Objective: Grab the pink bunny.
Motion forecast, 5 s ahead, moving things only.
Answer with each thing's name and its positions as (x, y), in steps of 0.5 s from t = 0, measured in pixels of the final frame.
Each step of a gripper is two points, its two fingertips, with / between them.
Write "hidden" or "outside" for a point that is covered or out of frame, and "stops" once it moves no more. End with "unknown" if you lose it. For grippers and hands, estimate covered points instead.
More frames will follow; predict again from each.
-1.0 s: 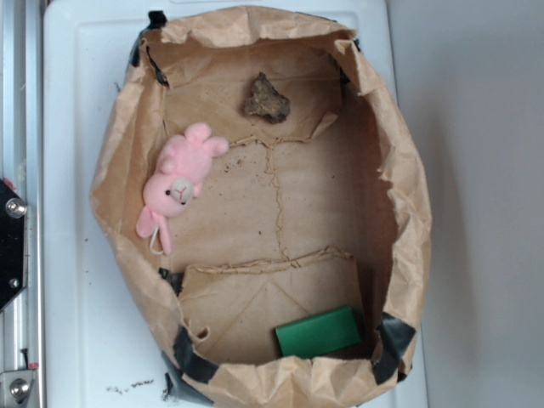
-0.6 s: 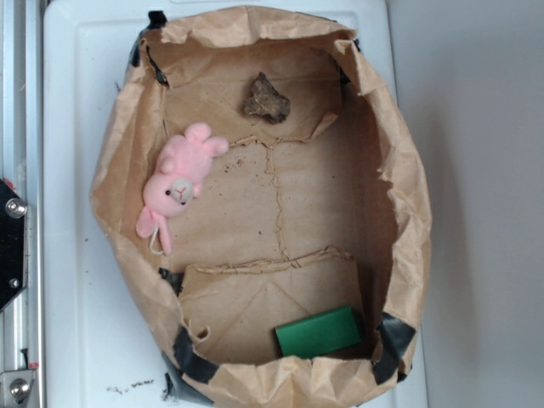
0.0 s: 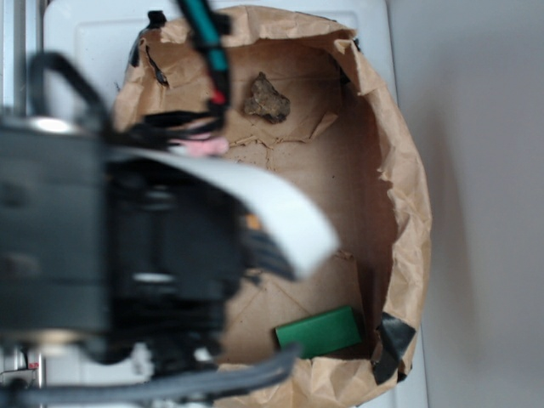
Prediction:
black robot gripper: (166, 293)/(157, 204) (240, 236)/(227, 153) (257, 198)/(240, 123) (260, 200)/(237, 130) (253, 208)/(228, 140) (258, 203)/(228, 138) (248, 189)/(217, 126) (260, 178)/(225, 117) (260, 178)/(225, 117) (227, 185)/(190, 126) (200, 190)/(162, 133)

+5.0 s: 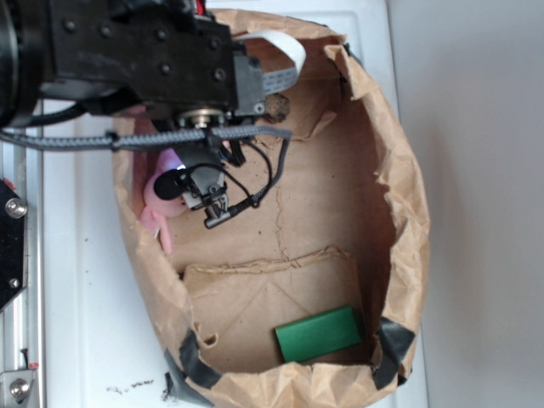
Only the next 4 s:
pink plush bunny: (178, 179) (178, 179) (175, 180) hidden hidden (153, 199) hidden hidden (156, 184)
black robot gripper: (200, 190)/(162, 133) (200, 191)/(162, 135) (202, 194)/(162, 145) (195, 190)/(165, 152) (190, 185)/(168, 160) (170, 198)/(150, 173) (141, 201)/(121, 176) (162, 195)/(142, 169) (182, 189)/(163, 161)

